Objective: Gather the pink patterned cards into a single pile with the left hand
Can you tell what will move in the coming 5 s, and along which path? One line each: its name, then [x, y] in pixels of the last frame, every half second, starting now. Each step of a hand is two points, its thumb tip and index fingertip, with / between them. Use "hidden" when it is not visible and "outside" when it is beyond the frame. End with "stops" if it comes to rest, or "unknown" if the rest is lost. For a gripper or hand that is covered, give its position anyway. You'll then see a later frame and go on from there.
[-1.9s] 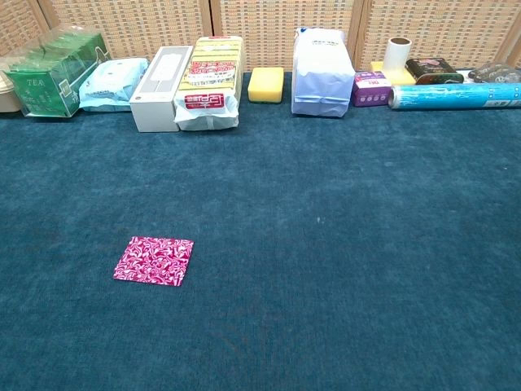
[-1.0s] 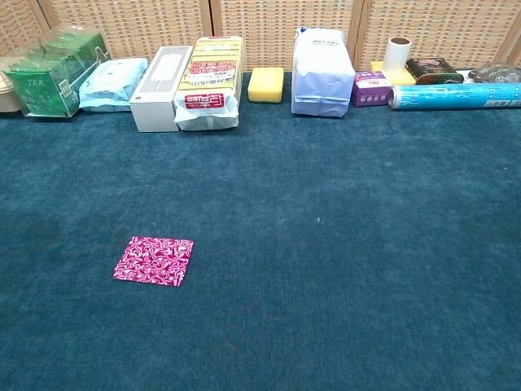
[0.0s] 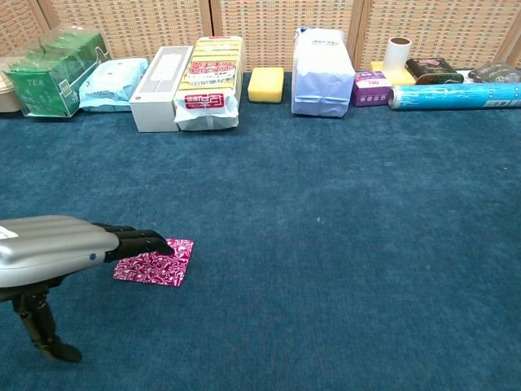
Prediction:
pink patterned card: [154, 261] [152, 259] [139, 246] [103, 232] [46, 223] [28, 222] [27, 222] [27, 222] [27, 222] hidden [27, 222]
pink patterned card: [152, 260] [152, 260] [152, 260] [152, 260] [152, 260] [152, 260] [152, 260] [153, 259] [149, 246] [141, 229] [139, 226]
left robot hand: [78, 357]/[172, 253] [92, 364]/[183, 263] [81, 354]/[165, 256] [52, 330]/[129, 238] [9, 316]/[73, 226] [0, 304]/[75, 210] [28, 345]/[122, 240] [61, 369]/[160, 263] [80, 342]/[164, 249] [78, 304]/[149, 222] [72, 279]/[141, 198]

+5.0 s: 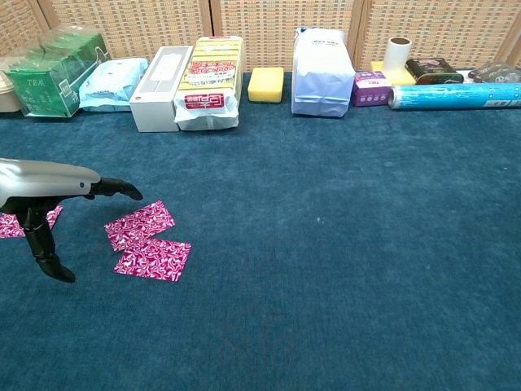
pink patterned card: [139, 226] [139, 226] [142, 217] [130, 199] [125, 195] stops
pink patterned card: [153, 259] [153, 259] [153, 259] [153, 259] [153, 259] [153, 259] [153, 259] [153, 259] [151, 263] [135, 244] [54, 201]
left robot hand: [72, 279]/[141, 198] [77, 320]/[156, 232] [90, 298]/[156, 218] [90, 270]/[147, 196] [96, 255]/[149, 179] [110, 274]/[157, 203] [120, 286]/[161, 220] [139, 289]/[169, 231] [144, 285]/[160, 242] [125, 263]/[143, 223] [45, 221]/[60, 183]

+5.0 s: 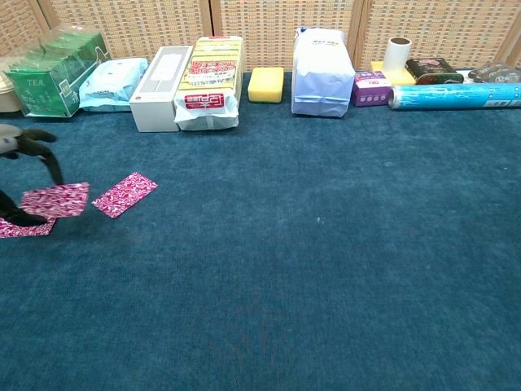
pink patterned card: [54, 201] [11, 215] [28, 219] stops
left robot hand: [45, 221]/[60, 183] [5, 233]/[18, 200] [15, 236]/[34, 204] [20, 235]/[38, 204] [17, 235]/[35, 204] [15, 234]/[39, 196] [13, 232]/[41, 188] [30, 214]/[59, 167] [65, 191]/[101, 134] [91, 202]/[134, 133] [120, 214]/[158, 145]

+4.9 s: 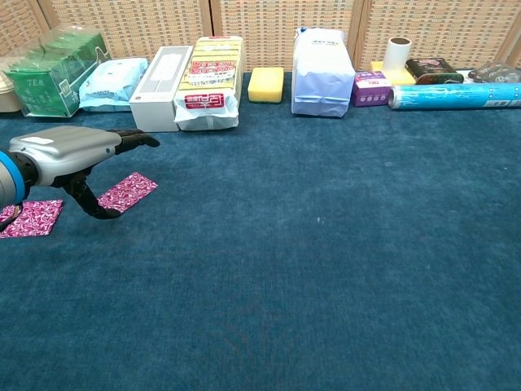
pink patterned card: [125, 195] [125, 195] [124, 194] [124, 193] [124, 192] [124, 192] [124, 192] [124, 192] [124, 195] [121, 193] [95, 188]
left robot hand: [119, 214]/[158, 144] [125, 214]/[160, 146] [115, 215]/[149, 147] [102, 208]/[133, 141] [93, 200]/[119, 136] [98, 206]/[116, 159] [106, 205]/[120, 166] [110, 208]/[123, 170] [111, 211]/[119, 181] [107, 209]/[115, 180] [74, 204]/[90, 174]

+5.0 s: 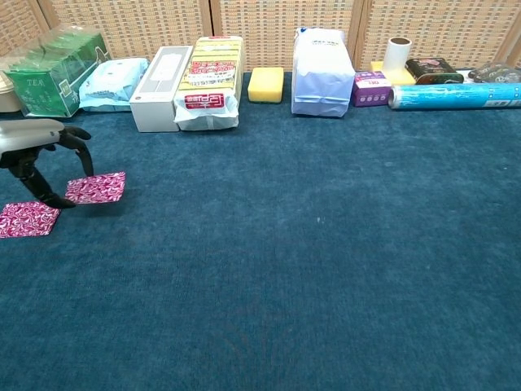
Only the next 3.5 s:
pink patterned card: [95, 188] [56, 201] [25, 212] [25, 211] [22, 210] [24, 215] stops
left robot hand: [74, 204]/[90, 174] [33, 218]/[52, 186] [1, 229]/[23, 195] [1, 229]/[22, 195] [0, 228]/[19, 194] [0, 227]/[18, 188] [0, 205]/[10, 160] outside

